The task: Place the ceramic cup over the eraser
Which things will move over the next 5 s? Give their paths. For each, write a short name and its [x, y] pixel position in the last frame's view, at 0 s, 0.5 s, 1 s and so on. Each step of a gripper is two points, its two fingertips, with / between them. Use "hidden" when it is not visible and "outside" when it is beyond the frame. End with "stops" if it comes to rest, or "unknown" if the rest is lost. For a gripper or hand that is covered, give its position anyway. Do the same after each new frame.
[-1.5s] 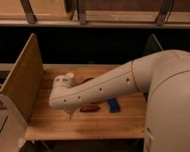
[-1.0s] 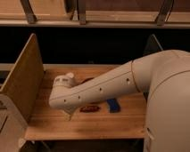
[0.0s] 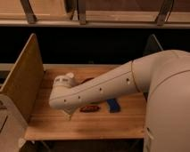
robot's right gripper: [69, 118]/[80, 100] [69, 118]/[80, 100] [72, 108]/[83, 91] [78, 95]/[89, 79] [82, 85]/[97, 73] [83, 79]/[100, 71] [72, 84]/[84, 71] [67, 78]/[77, 64] [68, 79]/[79, 66] [69, 79]/[79, 66] [66, 79]/[75, 67]

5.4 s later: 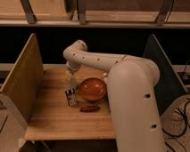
white ceramic cup: [71, 82] [71, 82] [71, 82] [71, 81] [71, 79] [70, 69] [67, 63] [66, 69] [68, 79] [69, 83] [72, 84]
robot's right gripper: [67, 80]/[76, 68] [65, 83]/[73, 71] [65, 85]/[72, 73] [67, 83]/[71, 77] [68, 78]/[69, 77] [68, 66]/[69, 65] [65, 60]/[66, 59] [62, 63]/[63, 62] [67, 77]/[68, 76] [67, 77]/[68, 76] [72, 76]/[73, 75]

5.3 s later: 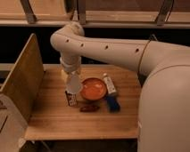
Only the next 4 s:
white ceramic cup: [73, 84] [70, 87] [69, 90] [68, 93] [66, 95] [68, 97] [71, 101] [71, 103] [70, 103]
robot's right gripper: [72, 77]/[73, 76] [67, 80]/[68, 79] [68, 84]/[69, 83] [67, 85]/[67, 84] [65, 89]/[66, 88] [66, 91]/[67, 90] [70, 95]/[71, 94] [69, 98]/[71, 95] [63, 102]/[73, 93]

